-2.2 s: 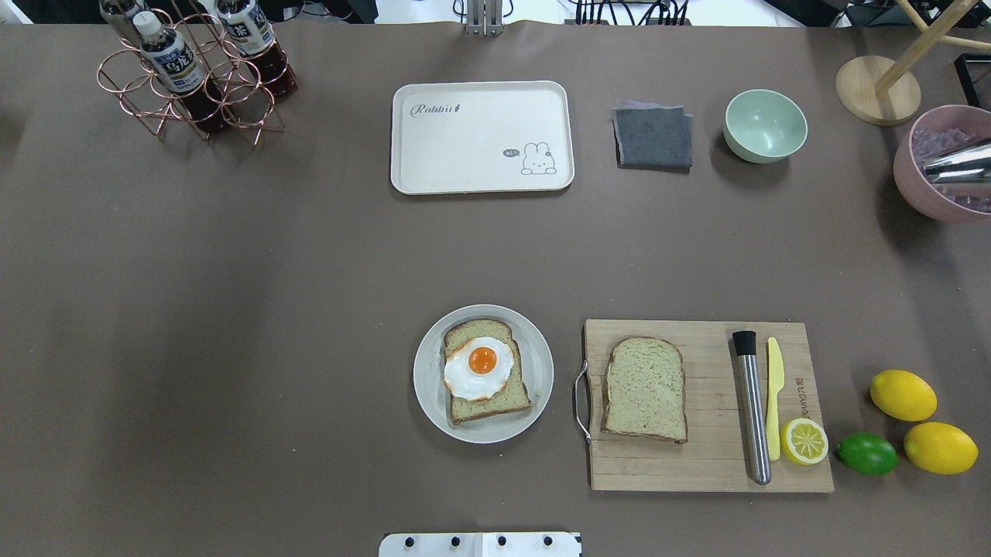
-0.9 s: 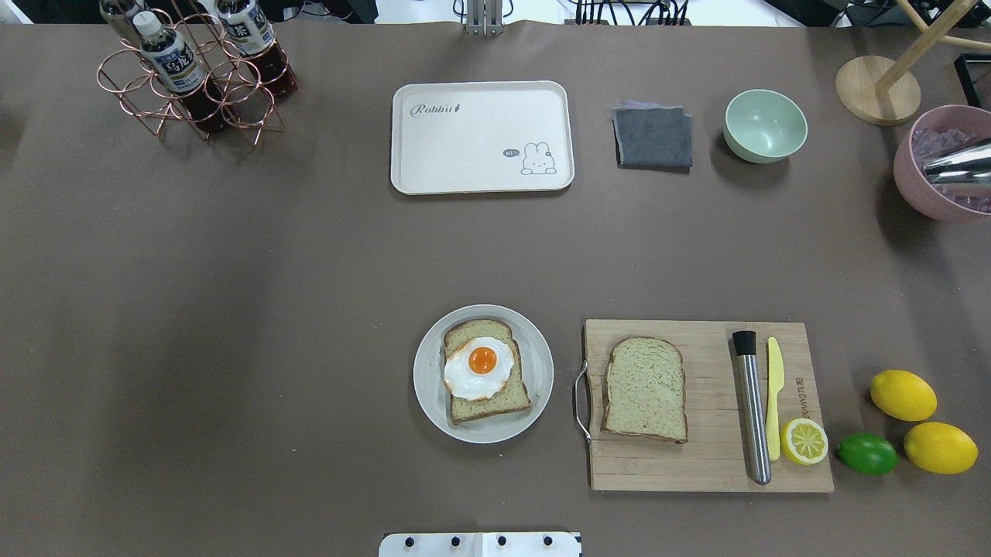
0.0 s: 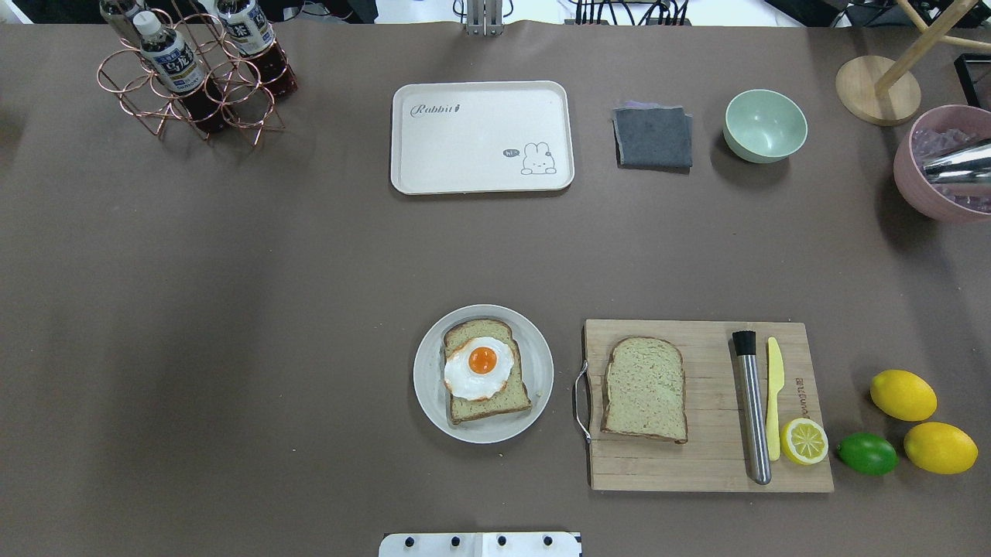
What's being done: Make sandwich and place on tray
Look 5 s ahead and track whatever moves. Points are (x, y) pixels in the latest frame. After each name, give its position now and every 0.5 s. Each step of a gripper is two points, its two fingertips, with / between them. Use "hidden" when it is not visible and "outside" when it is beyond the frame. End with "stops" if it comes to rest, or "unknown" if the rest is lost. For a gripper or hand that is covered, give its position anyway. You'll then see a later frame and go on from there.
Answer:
robot's left gripper: outside outside outside outside outside outside outside outside (35, 161)/(102, 159) (103, 187)/(169, 184) (156, 206)/(222, 200)
robot's right gripper: outside outside outside outside outside outside outside (931, 169)/(977, 154) (859, 183)/(906, 174) (777, 215)/(828, 215) (692, 284)/(748, 286)

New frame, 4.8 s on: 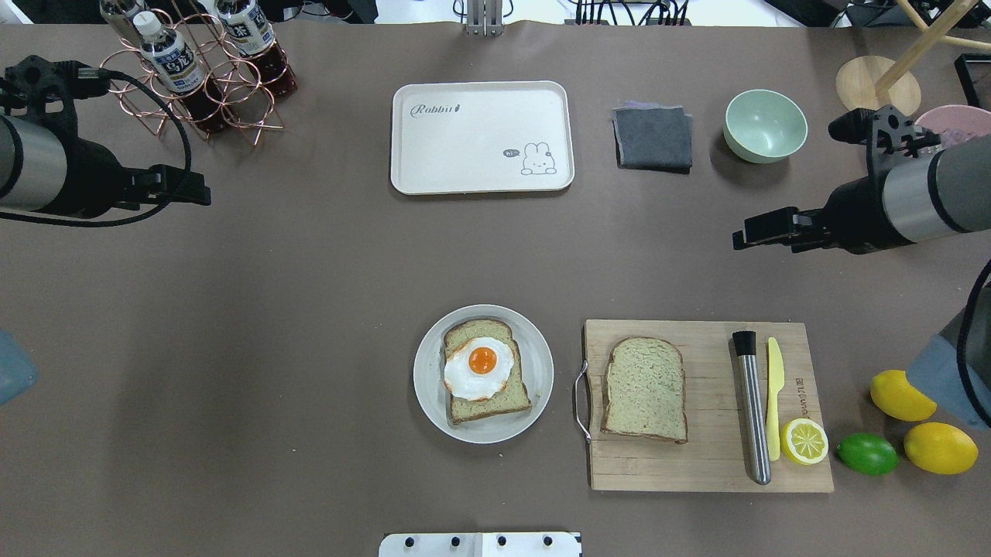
robot's left gripper: (139, 201)/(205, 196) (161, 205)/(227, 199) (162, 206)/(228, 200) (162, 206)/(227, 200) (161, 206)/(227, 201) (161, 206)/(227, 200) (163, 205)/(229, 199) (169, 202)/(234, 197) stops
robot's right gripper: (733, 244)/(787, 246) (670, 323)/(728, 324) (651, 373)/(709, 371) (648, 384)/(705, 381) (651, 387)/(693, 384) (670, 387)/(674, 387) (667, 387)/(669, 386) (654, 379)/(695, 377) (653, 373)/(694, 371) (661, 371)/(676, 371) (658, 372)/(668, 372)

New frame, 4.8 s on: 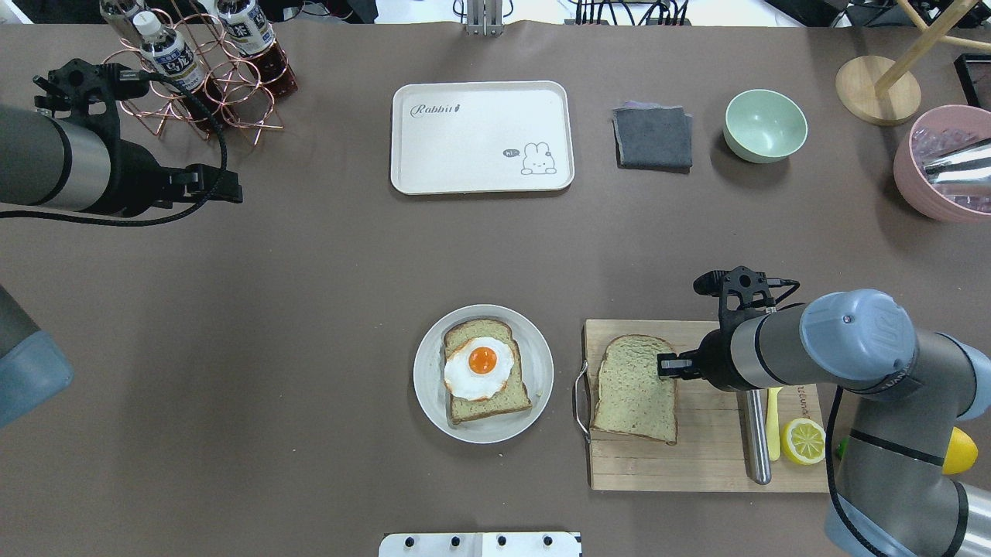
plain bread slice: (636, 388) (630, 382) (599, 369) (544, 350) (500, 360) (481, 364) stops
robot's left gripper: (173, 199)/(238, 195) (173, 200)/(238, 195) (175, 200)/(240, 195) (179, 198)/(243, 193) (177, 197)/(241, 193) (175, 198)/(239, 193) (176, 198)/(240, 193) (196, 195)/(259, 189) (304, 257)/(365, 246) (371, 326)/(429, 319) (388, 337)/(431, 333)
robot's right gripper: (660, 371)/(672, 371) (658, 369)/(667, 369) (653, 347)/(657, 347) (579, 332)/(584, 333) (527, 346)/(532, 347) (512, 347)/(516, 347) (506, 341)/(528, 343) (496, 314)/(550, 322) (569, 254)/(628, 267) (712, 216)/(773, 216) (810, 215)/(872, 211)

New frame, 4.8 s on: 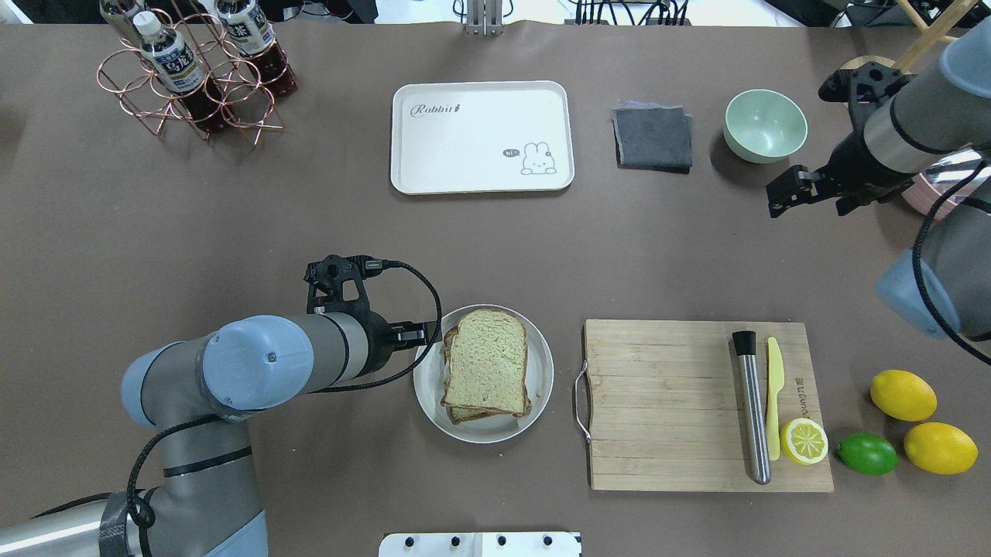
plain bread slice: (486, 362) (486, 362) (486, 362) (489, 358) (493, 354) (496, 341) (497, 297) (505, 228) (497, 151) (494, 121) (499, 110)
round white plate: (483, 373) (483, 373) (483, 373) (485, 370) (488, 366) (490, 354) (494, 314) (505, 243) (496, 166) (493, 134) (498, 122)
egg-topped bread slice: (485, 371) (485, 371) (485, 371) (487, 368) (489, 365) (492, 352) (498, 311) (507, 243) (497, 166) (495, 134) (499, 123)
fried egg: hidden hidden hidden hidden hidden hidden hidden (500, 231) (491, 163) (489, 132) (493, 121)
robot's left gripper: (383, 335)/(434, 329) (396, 340)/(426, 337) (401, 354)/(428, 352) (409, 366)/(430, 365) (422, 368)/(423, 368) (423, 352)/(425, 352) (425, 317)/(427, 317) (440, 271)/(441, 270) (441, 204)/(442, 203) (442, 168)/(444, 166) (448, 155)/(449, 154)
robot's right gripper: (769, 212)/(831, 210) (827, 216)/(887, 213) (857, 221)/(917, 216) (866, 219)/(927, 215) (873, 214)/(934, 211) (882, 205)/(944, 203) (891, 197)/(954, 196) (899, 196)/(962, 196) (910, 201)/(973, 198) (918, 201)/(980, 196) (919, 201)/(982, 197)

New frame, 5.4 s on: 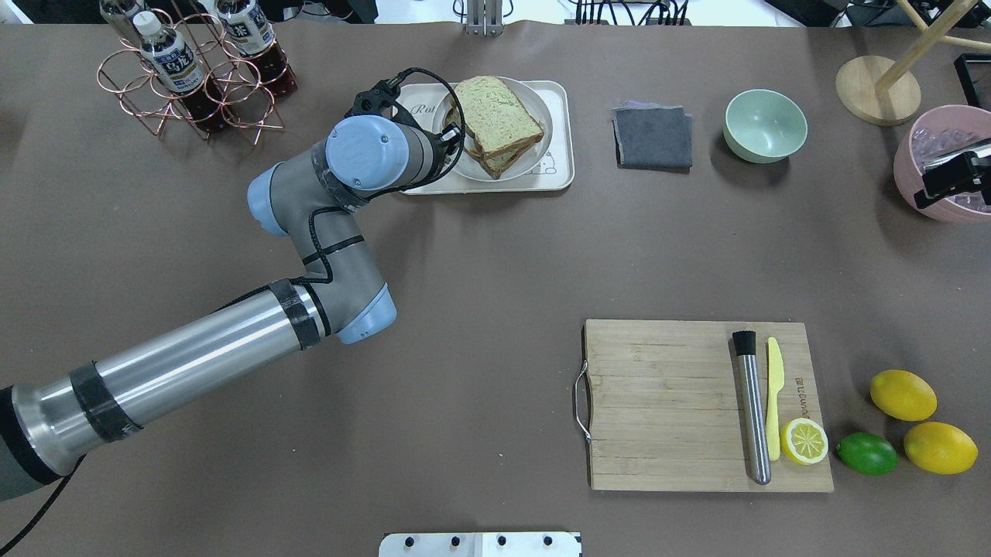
robot's left gripper: (443, 160)/(444, 159) (438, 165)/(439, 164) (437, 165)/(441, 163) (408, 168)/(444, 141) (370, 157)/(414, 124) (224, 138)/(286, 121) (8, 126)/(82, 129) outside outside outside outside
robot's right gripper: (920, 203)/(983, 198) (923, 206)/(986, 203) (926, 210)/(989, 206) (927, 210)/(989, 207) (933, 206)/outside outside outside outside outside outside outside

